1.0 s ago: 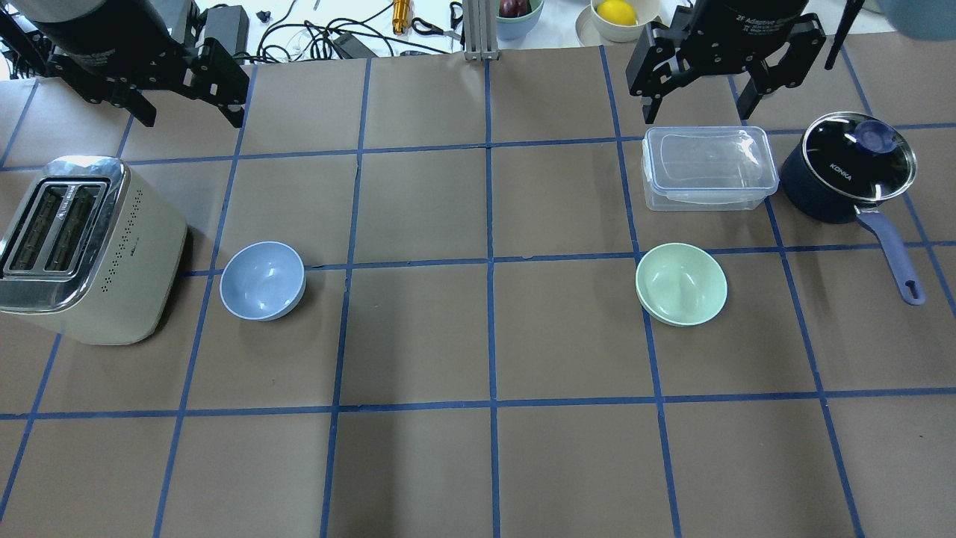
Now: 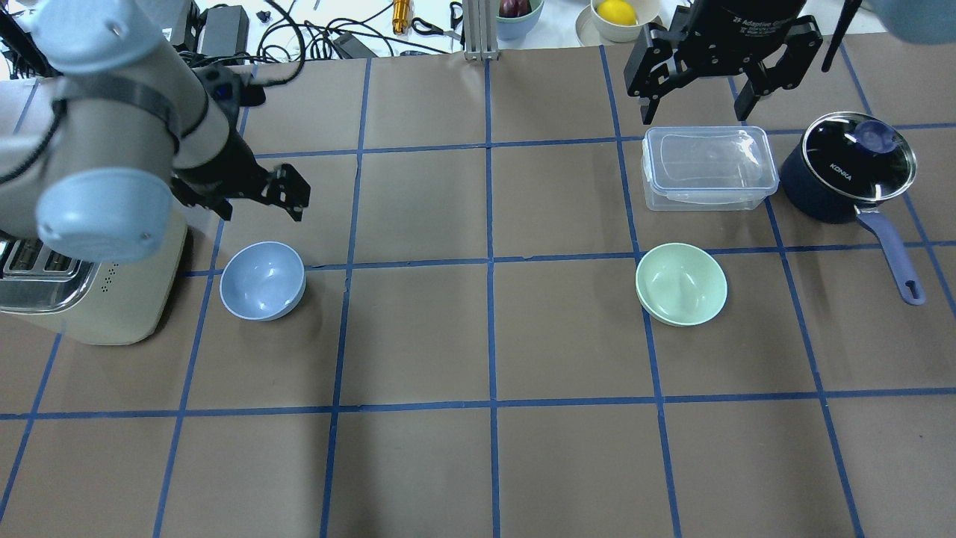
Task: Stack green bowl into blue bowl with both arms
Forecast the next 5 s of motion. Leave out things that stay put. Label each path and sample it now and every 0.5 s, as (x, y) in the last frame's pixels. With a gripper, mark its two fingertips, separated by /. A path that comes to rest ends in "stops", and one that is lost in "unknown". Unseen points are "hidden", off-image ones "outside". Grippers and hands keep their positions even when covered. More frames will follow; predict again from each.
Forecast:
blue bowl: (263, 281) (263, 281) (266, 279) (277, 274) (339, 238) hidden hidden (471, 267) stops
green bowl: (681, 284) (681, 284) (681, 284) (681, 284) (681, 284) (681, 284) (684, 285) (683, 284) (652, 251) (575, 216) (501, 229)
robot's left gripper: (232, 213)/(297, 214) (284, 301)/(338, 303) (298, 288)/(343, 292) (318, 281)/(325, 282) (390, 232)/(393, 232) (487, 237)/(490, 237) (503, 263)/(507, 262) (462, 236)/(510, 227) (341, 201)/(403, 200) (206, 177)/(279, 181) (166, 134)/(244, 126)
robot's right gripper: (648, 117)/(734, 115) (645, 118)/(731, 116) (648, 125)/(731, 124) (700, 133)/(781, 132) (738, 204)/(808, 204) (716, 269)/(776, 271) (699, 295)/(747, 296) (711, 294)/(721, 294) (691, 263)/(694, 264) (614, 225)/(617, 226) (525, 240)/(529, 241)

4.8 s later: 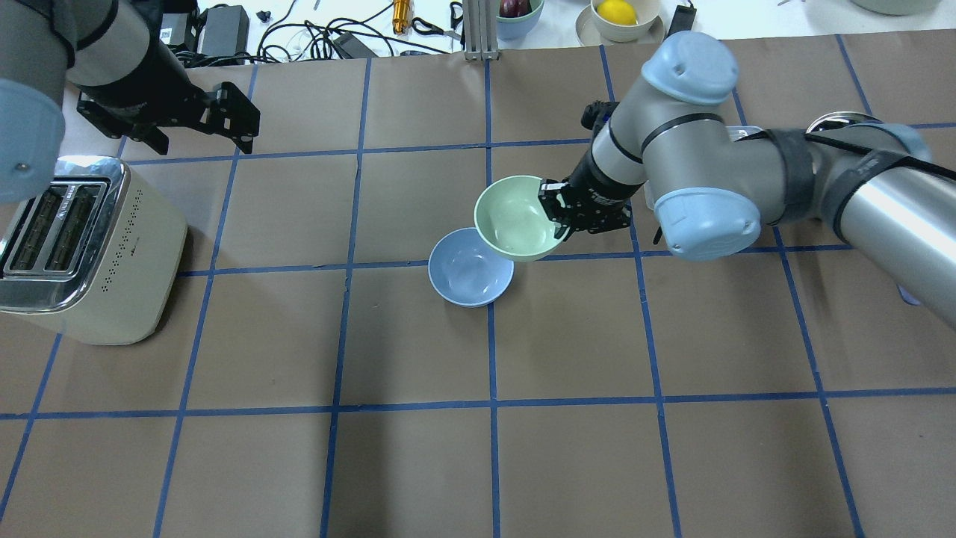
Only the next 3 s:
green bowl: (521, 218) (478, 241) (472, 250) (471, 257) stops
robot's left gripper: (171, 148)/(248, 147) (171, 137)/(249, 125) (178, 143)/(255, 131) stops
robot's right gripper: (559, 232)/(563, 234) (512, 251)/(515, 252) (506, 256)/(515, 258) (502, 229)/(535, 236) (510, 182)/(577, 191) (568, 173)/(649, 172) (666, 149)/(752, 145)

